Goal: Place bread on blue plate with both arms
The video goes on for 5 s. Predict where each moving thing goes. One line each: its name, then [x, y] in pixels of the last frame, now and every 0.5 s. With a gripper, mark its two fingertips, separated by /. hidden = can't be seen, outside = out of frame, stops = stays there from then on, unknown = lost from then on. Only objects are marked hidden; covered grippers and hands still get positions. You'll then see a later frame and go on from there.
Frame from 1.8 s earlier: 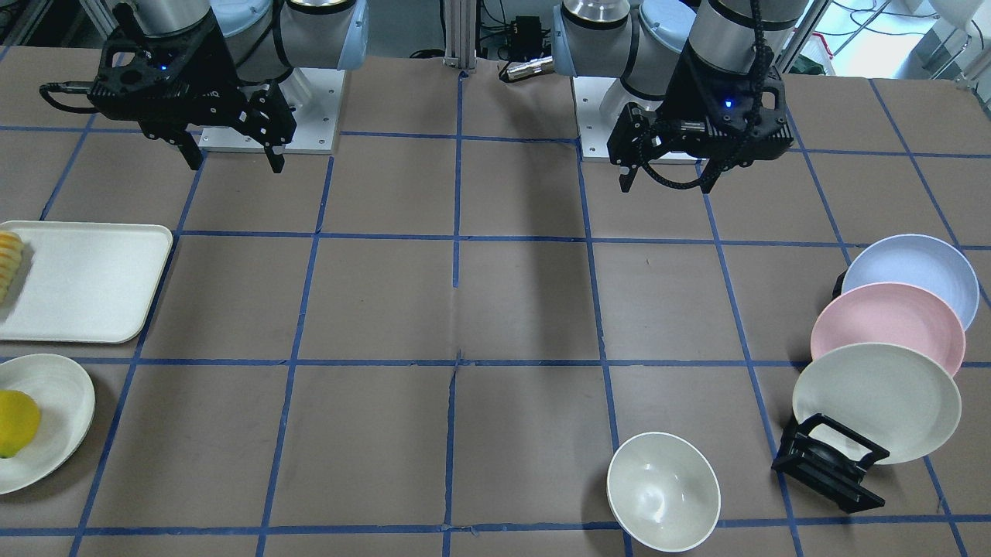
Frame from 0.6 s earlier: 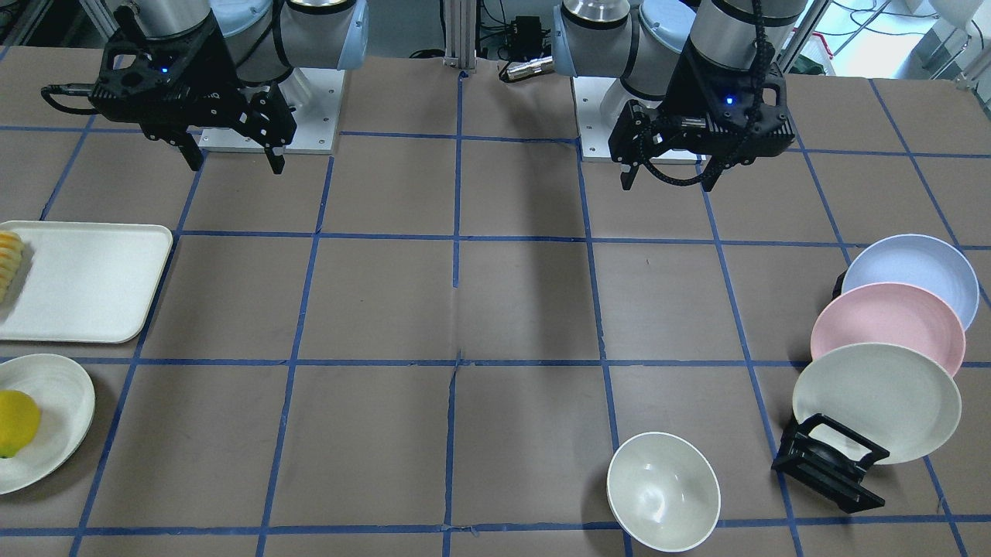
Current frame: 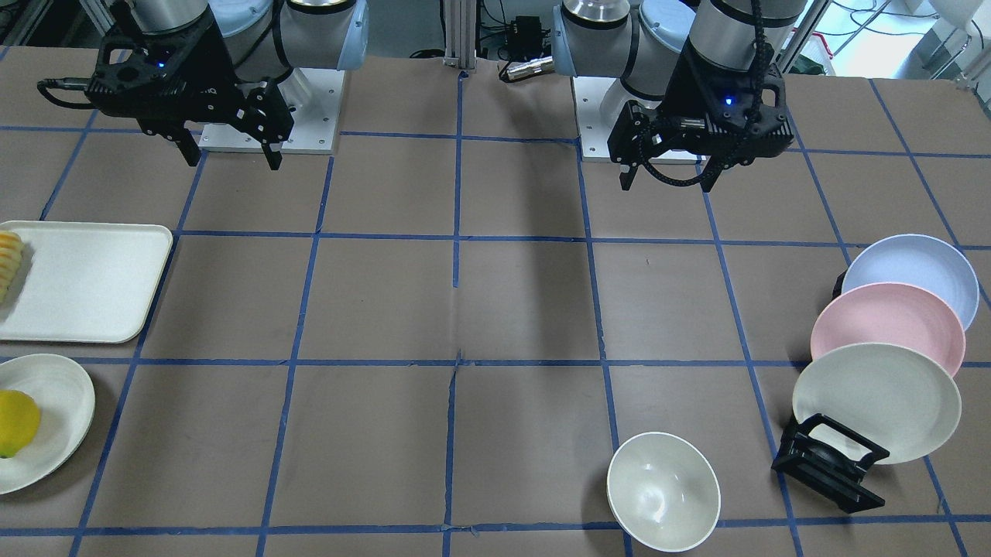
ridged yellow bread: [2, 268] [2, 268] [2, 268] [2, 268] [2, 268] [2, 268] [2, 268] [2, 268] [2, 268] [2, 264] [1, 247]
robot's left gripper: [700, 187]/[627, 186] [707, 188]/[635, 188] [764, 185]/[691, 186] [848, 165]/[780, 168] [947, 179]/[896, 197] [977, 192]/[946, 220] [959, 194]/[934, 228] [957, 204]/[937, 241] [960, 199]/[941, 238] [957, 195]/[937, 234] [961, 207]/[945, 245]
robot's right gripper: [276, 167]/[202, 163] [274, 170]/[201, 166] [263, 179]/[191, 173] [166, 189]/[93, 181] [64, 199]/outside [7, 211]/outside outside [0, 257]/outside [10, 263]/outside [6, 263]/outside outside

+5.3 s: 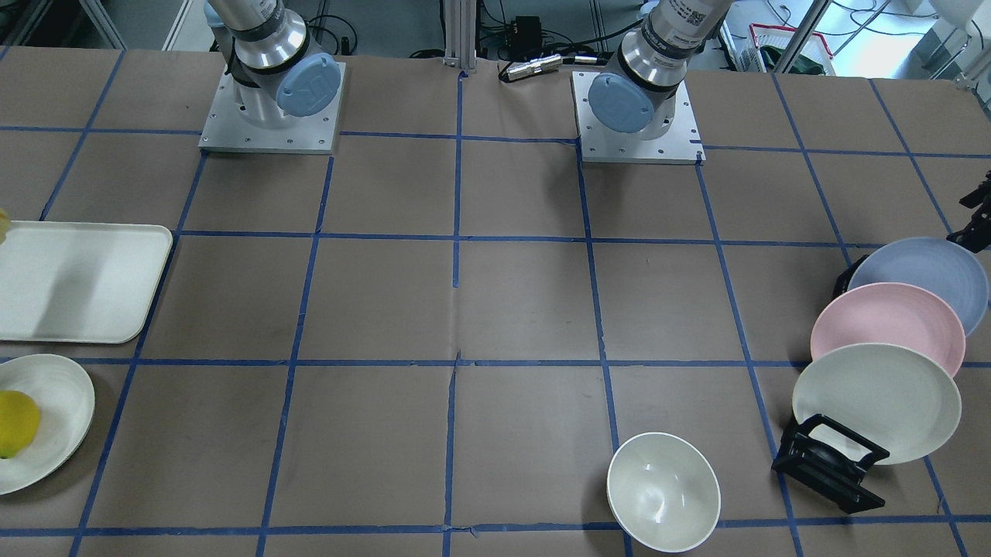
ridged yellow bread: [0, 229] [51, 236] [102, 244] [158, 248] [219, 248] [260, 248] [293, 248] [311, 248] [322, 248] stops
blue plate: [918, 288] [915, 286] [912, 284] [910, 283] [910, 283] [913, 282] [918, 280] [940, 269] [927, 265] [871, 270] [814, 274]
robot's left gripper: [964, 207]/[948, 244] [962, 197]/[945, 235] [972, 198]/[956, 237] [961, 211]/[946, 247] [956, 217]/[944, 248] [951, 225]/[940, 254] [946, 239]/[943, 246] [963, 232]/[963, 232] outside outside [961, 191]/[961, 191]
robot's right gripper: outside [23, 241]/[16, 241] [101, 228]/[94, 228] [173, 228]/[166, 227] [232, 226]/[226, 226] [276, 225]/[269, 224] [305, 225]/[298, 224] [321, 225]/[314, 224] [332, 230]/[326, 230] stops

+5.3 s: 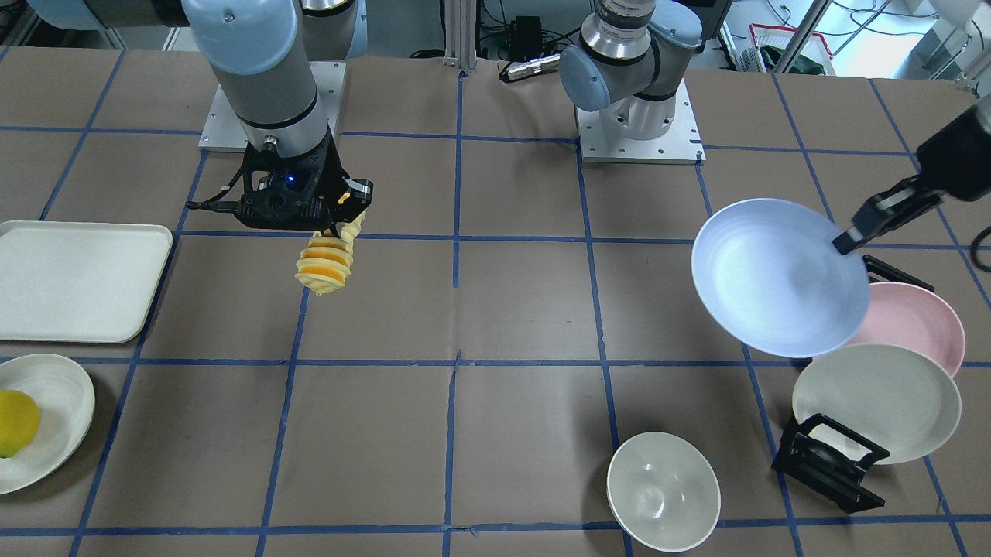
ridged yellow bread: [328, 254] [328, 255] [328, 256] [329, 259] [334, 270] [359, 291] [404, 321] [430, 335] [444, 335] [457, 336] [458, 334]
blue plate: [779, 277] [664, 300] [550, 322] [458, 341] stops
robot's left gripper: [844, 246]/[844, 246] [680, 319]/[680, 319] [569, 329]/[569, 329] [512, 319]/[512, 319] [509, 326]/[509, 326] [539, 329]/[504, 337] [571, 298]/[516, 311] [626, 209]/[562, 225] [665, 199]/[601, 218] [692, 193]/[619, 203] [702, 191]/[626, 197]
robot's right gripper: [337, 233]/[331, 232] [335, 233]/[329, 233] [335, 233]/[329, 233] [336, 235]/[330, 235] [341, 244]/[335, 244] [348, 263]/[342, 262] [393, 296]/[387, 296] [449, 320]/[444, 319] [457, 323]/[452, 323] [463, 321]/[457, 321] [482, 324]/[439, 321]

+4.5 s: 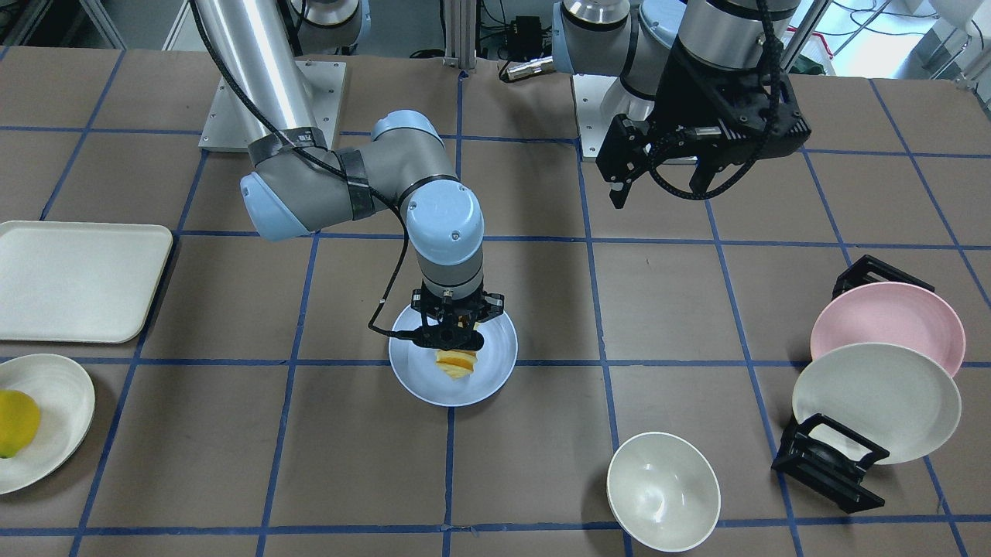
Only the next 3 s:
robot's right gripper: [463, 321]/[457, 321] [481, 323]/[440, 321] [475, 326]/[417, 321] [395, 283]/[331, 271] [311, 187]/[241, 175] [279, 167]/[208, 157] [278, 164]/[209, 153]

